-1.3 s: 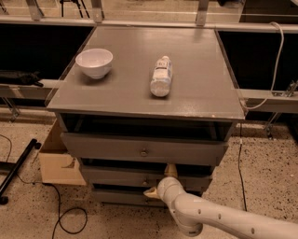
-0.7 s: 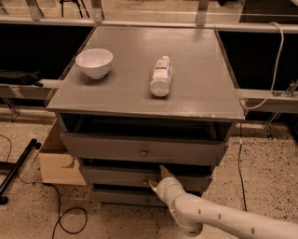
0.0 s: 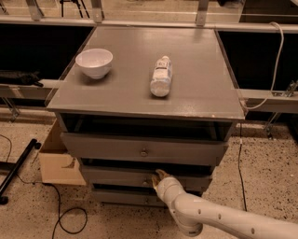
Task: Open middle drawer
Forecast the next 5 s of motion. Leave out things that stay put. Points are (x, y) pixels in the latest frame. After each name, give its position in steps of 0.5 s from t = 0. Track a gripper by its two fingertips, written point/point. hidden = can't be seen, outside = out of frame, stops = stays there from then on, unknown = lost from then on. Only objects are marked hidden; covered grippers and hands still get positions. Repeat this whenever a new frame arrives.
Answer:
robot gripper: (153, 175)/(156, 170) (152, 176)/(157, 170) (151, 177)/(159, 169) (147, 186)/(166, 166) (143, 194)/(172, 163) (142, 193)/(171, 163) (142, 193)/(170, 163) (145, 191)/(173, 163) (150, 188)/(178, 164) (149, 188)/(175, 164) (149, 187)/(173, 164)

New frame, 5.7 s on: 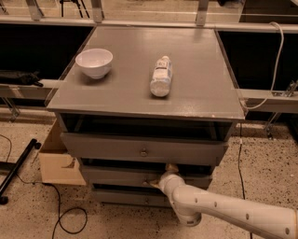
robot gripper: (149, 183)/(169, 164) (152, 179)/(164, 165) (152, 179)/(160, 167) (152, 179)/(160, 167) (154, 180)/(162, 169) (156, 181)/(163, 170) (156, 181)/(163, 170) (157, 182)/(170, 167) (154, 190)/(176, 164) (152, 193)/(180, 164) (155, 188)/(182, 165)

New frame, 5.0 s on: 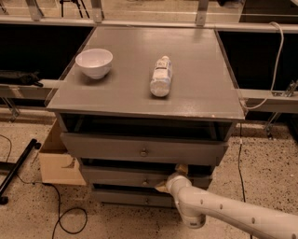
robot gripper: (155, 188)/(182, 165) (156, 186)/(180, 165) (159, 180)/(174, 164) (159, 180)/(169, 167) (159, 180)/(168, 168) (159, 180)/(168, 168) (160, 181)/(169, 169) (161, 183)/(170, 171) (161, 185)/(170, 173) (162, 187)/(171, 174) (162, 189)/(170, 176)

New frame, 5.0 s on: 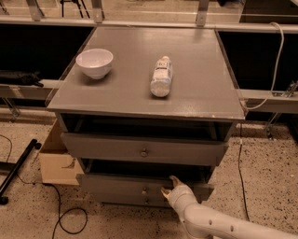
grey drawer with knob: (145, 180) (145, 181) (145, 183) (145, 184) (145, 185) (144, 186) (144, 187) (144, 189) stops
robot gripper: (162, 189)/(170, 176) (161, 192)/(171, 180) (162, 194)/(171, 182) (162, 197)/(171, 185) (162, 199)/(172, 187) (163, 201)/(172, 189) (163, 202)/(173, 190) (165, 205)/(174, 194) (166, 207)/(175, 195) (169, 207)/(176, 197) (172, 206)/(177, 198)

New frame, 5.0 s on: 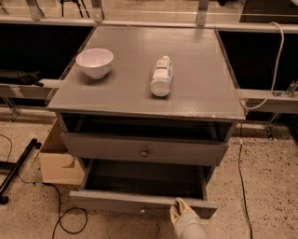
robot gripper: (172, 206)/(177, 198) (175, 204)/(178, 201) (176, 209)/(178, 207) (172, 213)/(180, 205) (161, 230)/(196, 194) (161, 223)/(194, 187) (161, 222)/(192, 185) (162, 223)/(190, 184) (162, 224)/(189, 183) (162, 221)/(187, 180) (162, 214)/(183, 173)

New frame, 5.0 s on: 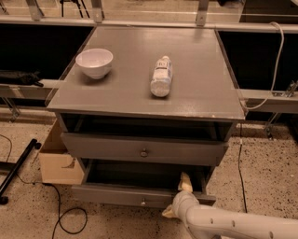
robot gripper: (162, 214)/(183, 173) (163, 212)/(180, 178) (164, 210)/(177, 183) (168, 202)/(176, 187) (168, 201)/(176, 186) (169, 203)/(176, 188) (172, 207)/(177, 195) (172, 207)/(177, 195) (171, 207)/(177, 195) (171, 208)/(177, 196) (172, 210)/(177, 198)

